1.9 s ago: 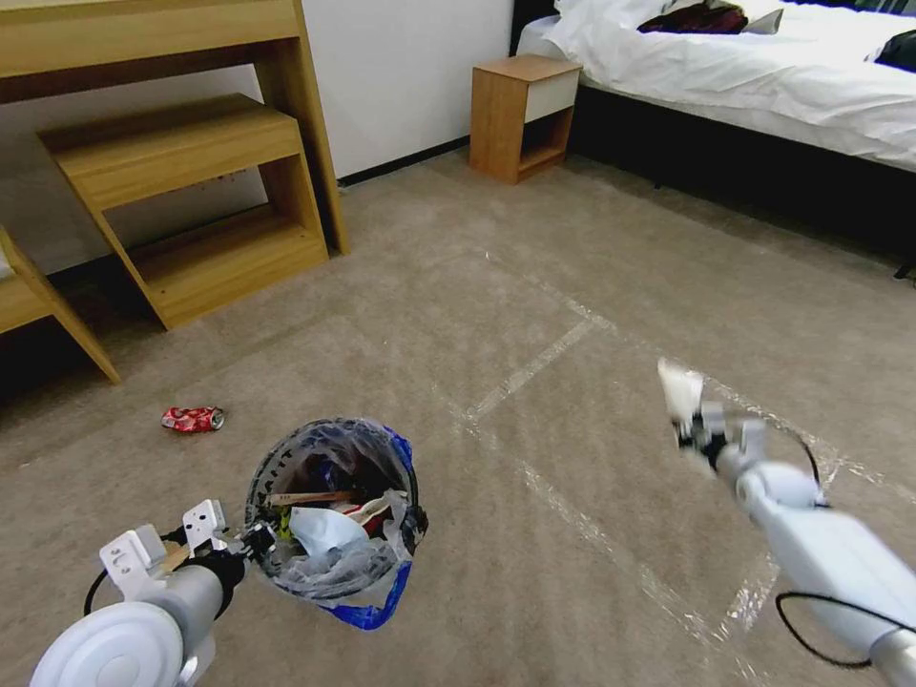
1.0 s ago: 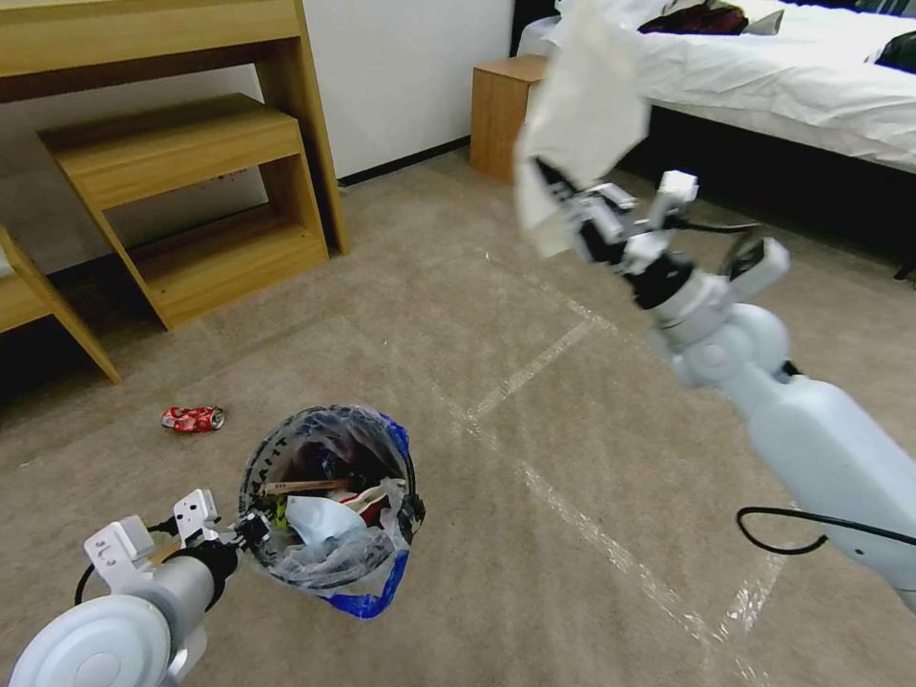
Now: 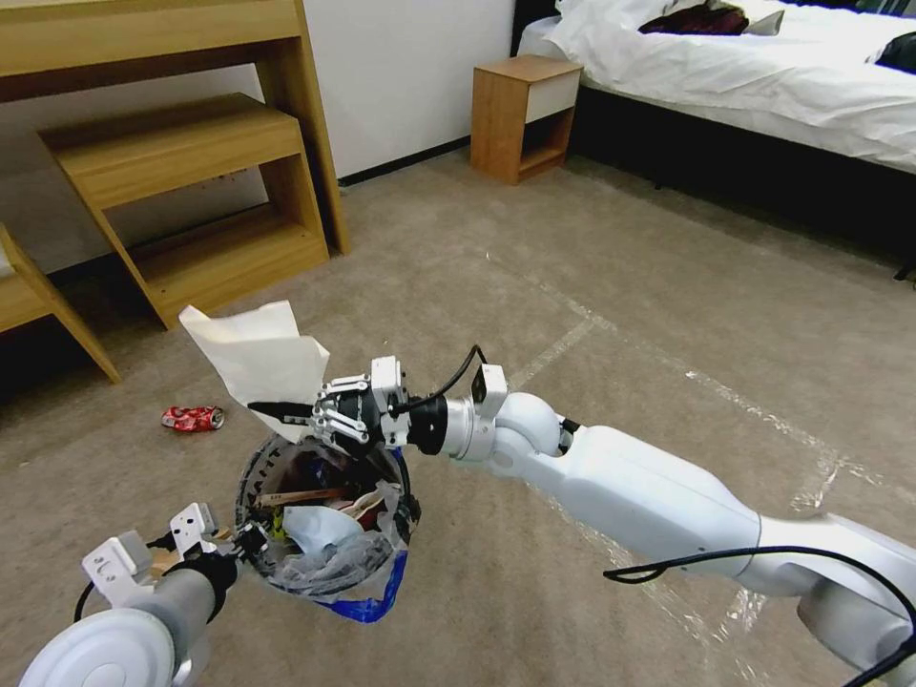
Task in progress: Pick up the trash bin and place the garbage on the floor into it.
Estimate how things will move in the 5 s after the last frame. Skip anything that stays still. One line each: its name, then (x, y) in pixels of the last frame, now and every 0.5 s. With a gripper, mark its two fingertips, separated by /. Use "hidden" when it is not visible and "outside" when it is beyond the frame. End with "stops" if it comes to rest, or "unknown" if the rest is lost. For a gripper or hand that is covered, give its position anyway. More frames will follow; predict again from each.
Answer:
white paper tissue: (261, 366) (286, 395) (312, 424) (324, 441) (315, 441) (307, 446) (306, 472) (307, 493) stops
robot's right gripper: (262, 402)/(261, 405) (281, 434)/(280, 436) (319, 461)/(318, 463) (325, 467)/(324, 469) (316, 465)/(316, 467) (304, 459)/(301, 480) (302, 440)/(294, 502) (308, 428)/(298, 501) (312, 392)/(299, 465) (413, 161)/(370, 209) (622, 169)/(565, 188)

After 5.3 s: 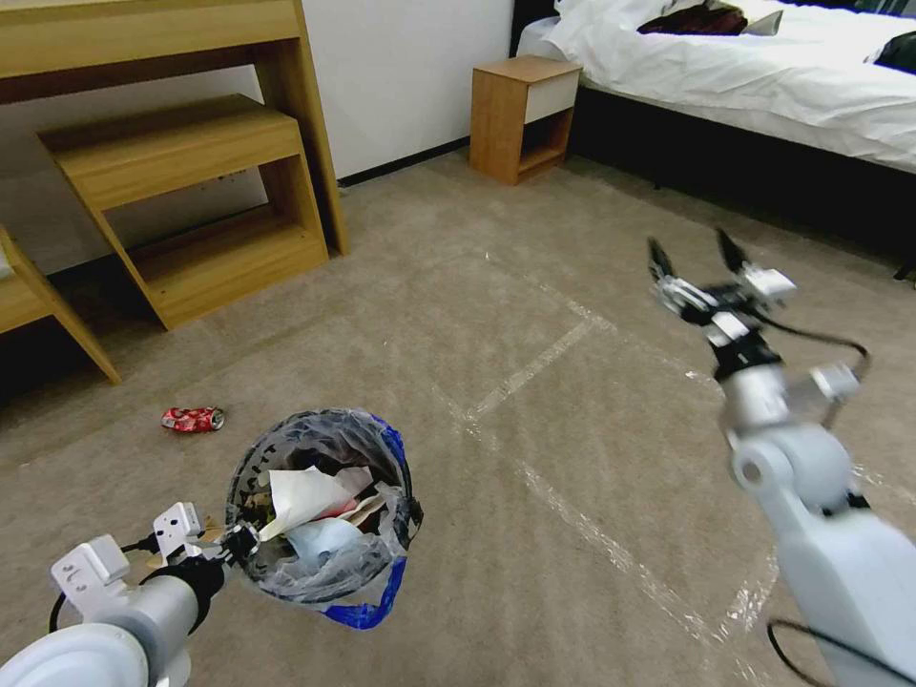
robot's left gripper: (264, 519)/(265, 519) (269, 520)/(269, 520) (267, 533)/(268, 533) (264, 538)/(264, 538) (266, 527)/(266, 527) (266, 519)/(266, 518) (264, 516)/(264, 516) (263, 517)/(263, 517) (263, 518)/(263, 518) (262, 518)/(262, 518) (268, 511)/(268, 511)
robot's right gripper: (730, 237)/(661, 245) (829, 337)/(743, 333) (853, 365)/(757, 361) (835, 374)/(740, 372) (808, 387)/(717, 385) (798, 386)/(709, 385) (774, 385)/(689, 386) (771, 385)/(687, 387) (766, 386)/(682, 388) (757, 386)/(675, 389) (743, 385)/(663, 388)

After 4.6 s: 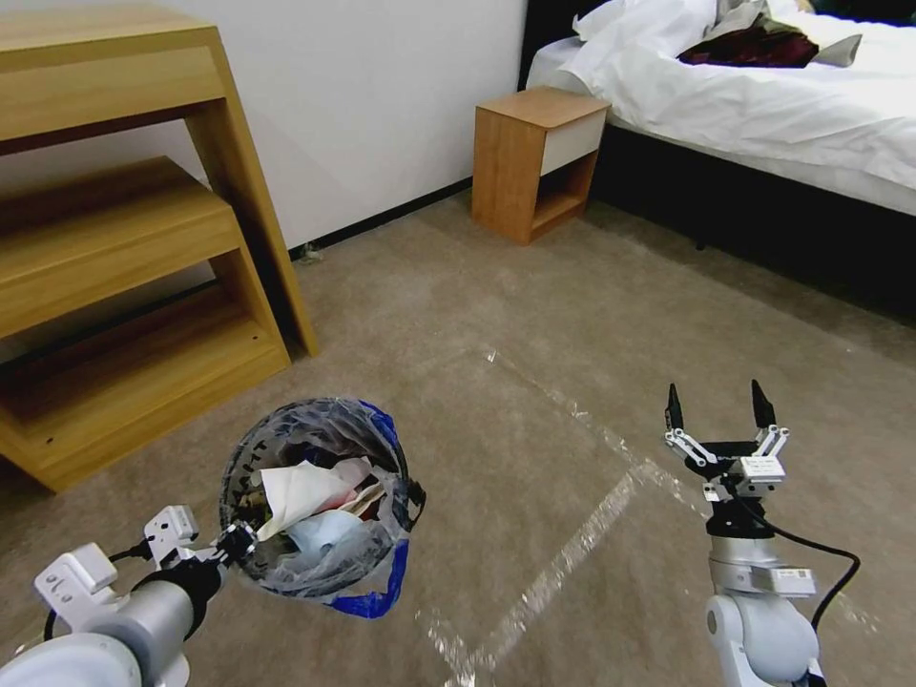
robot's left gripper: (263, 518)/(263, 518) (271, 508)/(271, 508) stops
robot's right gripper: (755, 386)/(673, 389) (740, 385)/(661, 388) (732, 385)/(655, 389) (726, 385)/(649, 390) (717, 385)/(641, 391) (707, 385)/(633, 390) (714, 381)/(640, 385) (727, 381)/(651, 384) (739, 384)/(661, 387) stops

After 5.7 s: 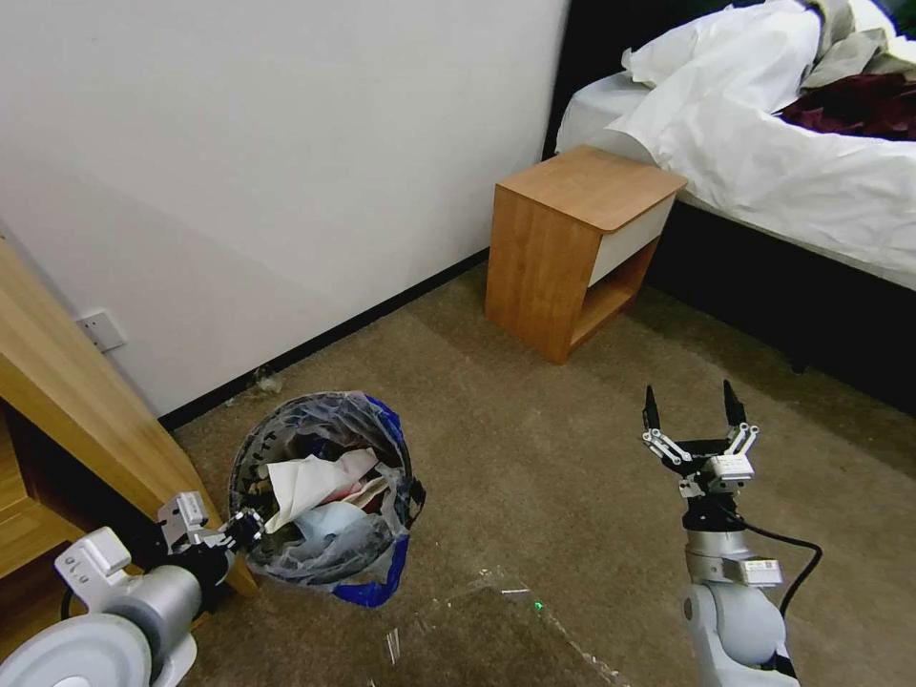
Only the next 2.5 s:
robot's right gripper: (729, 386)/(652, 391) (712, 388)/(638, 393) (702, 387)/(629, 393) (701, 389)/(629, 394) (699, 389)/(627, 394) (692, 391)/(620, 397)

